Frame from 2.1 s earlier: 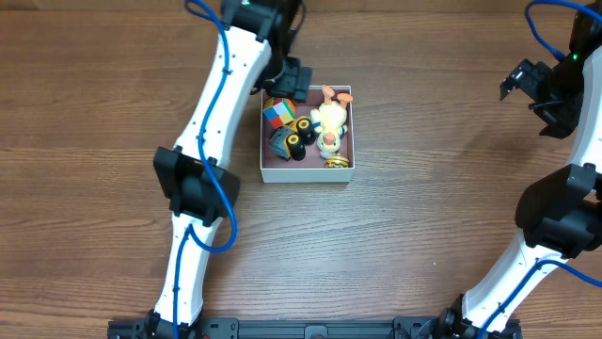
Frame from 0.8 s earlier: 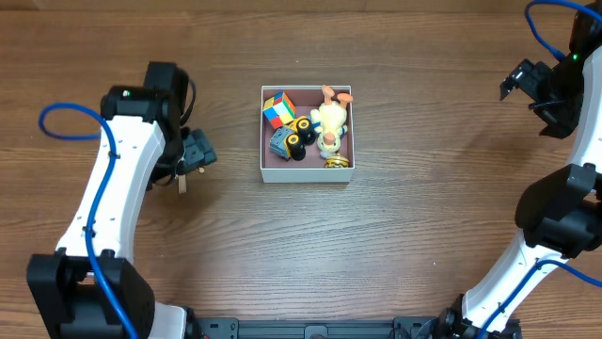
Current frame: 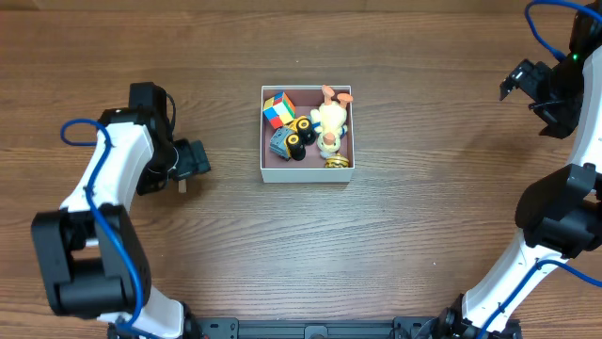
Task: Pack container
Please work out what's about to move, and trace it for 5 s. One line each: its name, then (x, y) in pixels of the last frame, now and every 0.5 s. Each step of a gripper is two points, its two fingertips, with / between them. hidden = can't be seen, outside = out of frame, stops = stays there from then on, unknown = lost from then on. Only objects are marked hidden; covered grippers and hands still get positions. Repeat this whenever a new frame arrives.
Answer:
yellow rattle drum with wooden handle: (182, 168) (182, 168) (182, 168) (182, 168) (182, 168) (200, 158) (236, 137) (273, 117) (293, 105) hidden hidden
robot's left gripper: (161, 187)/(203, 171) (167, 191)/(207, 177) (170, 187)/(203, 177) (176, 185)/(197, 179) (181, 185)/(192, 182) (184, 184)/(189, 183) (183, 184)/(186, 183) (219, 104)/(223, 104) (295, 110)/(306, 112) (264, 109)/(312, 115) (225, 124)/(282, 130)

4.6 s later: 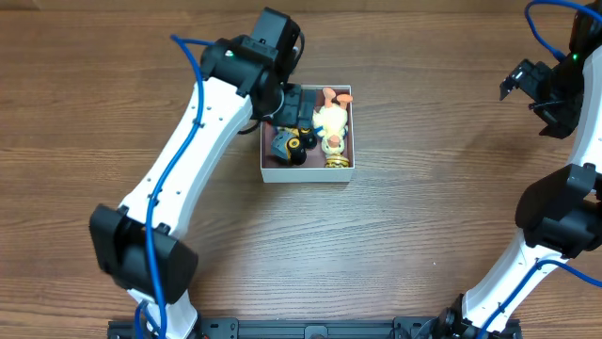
robot's left gripper: (258, 112)/(307, 118) (217, 131)/(275, 136) (179, 200)/(239, 198) (210, 160)/(265, 173) (188, 163)/(237, 175) (158, 173)/(214, 185) (159, 174)/(214, 185) (168, 183)/(219, 193) stops
robot's right gripper: (503, 100)/(540, 131) (503, 100)/(540, 131) (503, 100)/(540, 131) (503, 100)/(540, 131) (503, 100)/(540, 131) (503, 100)/(540, 131) (503, 100)/(540, 131) (503, 100)/(540, 131) (503, 100)/(540, 131) (501, 97)/(539, 128) (515, 42)/(558, 75)

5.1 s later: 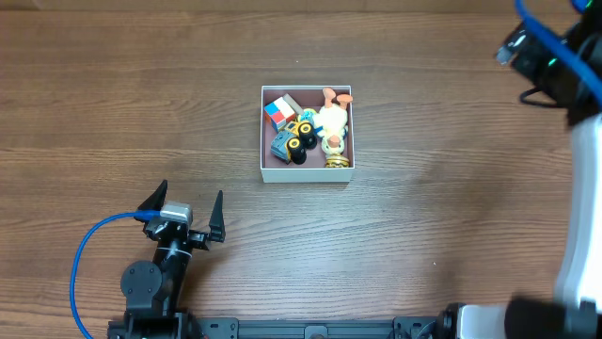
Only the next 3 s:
robot's right gripper: (503, 41)/(547, 72) (460, 143)/(504, 157) (444, 176)/(485, 184) (435, 183)/(482, 184) stops

